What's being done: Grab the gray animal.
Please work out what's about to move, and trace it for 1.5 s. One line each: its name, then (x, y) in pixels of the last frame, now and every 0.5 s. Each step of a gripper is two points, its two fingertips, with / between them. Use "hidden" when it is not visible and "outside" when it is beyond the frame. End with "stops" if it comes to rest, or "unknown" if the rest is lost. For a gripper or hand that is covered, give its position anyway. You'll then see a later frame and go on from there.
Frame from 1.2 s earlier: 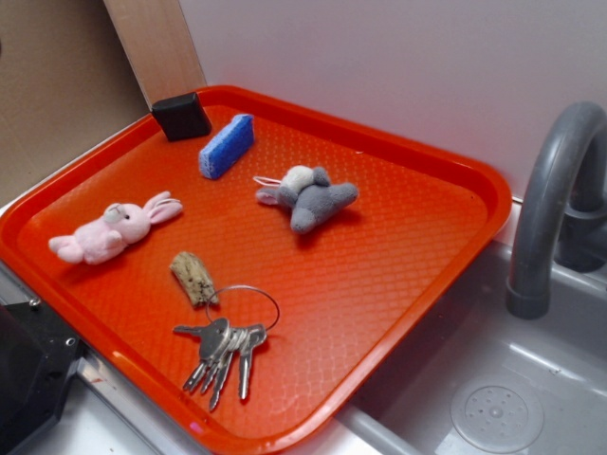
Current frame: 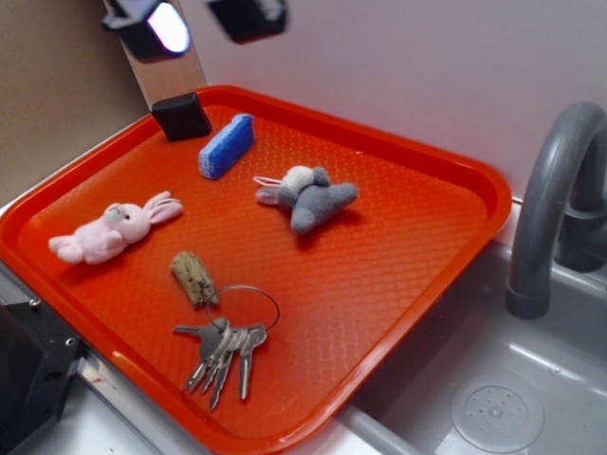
gray plush bunny: (309, 197) (309, 197) (299, 199) (272, 202)
robot's right gripper: (196, 59)/(269, 41) (273, 145)/(353, 125) (291, 206)/(363, 188) (276, 217)/(328, 210)

